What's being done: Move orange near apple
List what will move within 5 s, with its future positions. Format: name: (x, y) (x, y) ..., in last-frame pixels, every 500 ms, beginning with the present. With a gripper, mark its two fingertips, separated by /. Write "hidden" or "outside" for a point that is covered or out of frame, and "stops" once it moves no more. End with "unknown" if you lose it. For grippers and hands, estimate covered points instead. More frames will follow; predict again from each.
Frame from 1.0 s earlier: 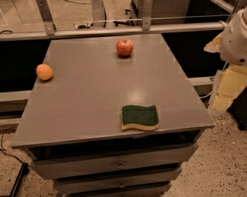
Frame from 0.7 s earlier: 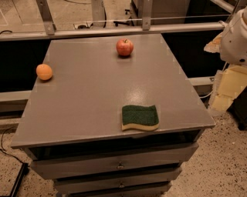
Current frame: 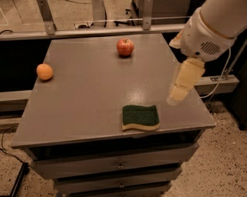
orange: (44, 72) (44, 72) (44, 72) (44, 72) (44, 72) (44, 72) (44, 72) (44, 72) (44, 72) (51, 67) (58, 63)
robot gripper: (172, 103)/(170, 45) (126, 93)/(131, 41) (81, 83)/(95, 36) (78, 83)/(93, 37) (63, 83)/(79, 41) (45, 85)/(62, 46) (32, 87)/(50, 52) (29, 87)/(46, 56) (32, 82)/(42, 66) (40, 76)/(50, 61) (47, 70)/(58, 56)

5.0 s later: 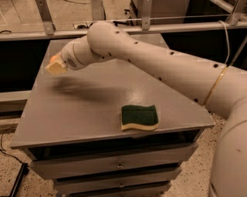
orange: (58, 63) (71, 64) (88, 62) (109, 58) (125, 52) (134, 49) (136, 50) (139, 50) (138, 52) stops
robot gripper: (47, 70)/(58, 56) (60, 71)/(70, 57) (78, 69)/(87, 56) (99, 64)/(108, 51) (114, 58)/(123, 46) (123, 54)/(131, 43) (126, 54)/(134, 44) (129, 54)/(137, 44) (128, 55)/(136, 45) (126, 58)/(139, 42) (125, 61)/(142, 38)

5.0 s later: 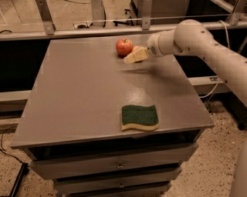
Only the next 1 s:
robot gripper: (125, 61)/(142, 38) (138, 57)/(162, 32) (154, 53)/(178, 25)

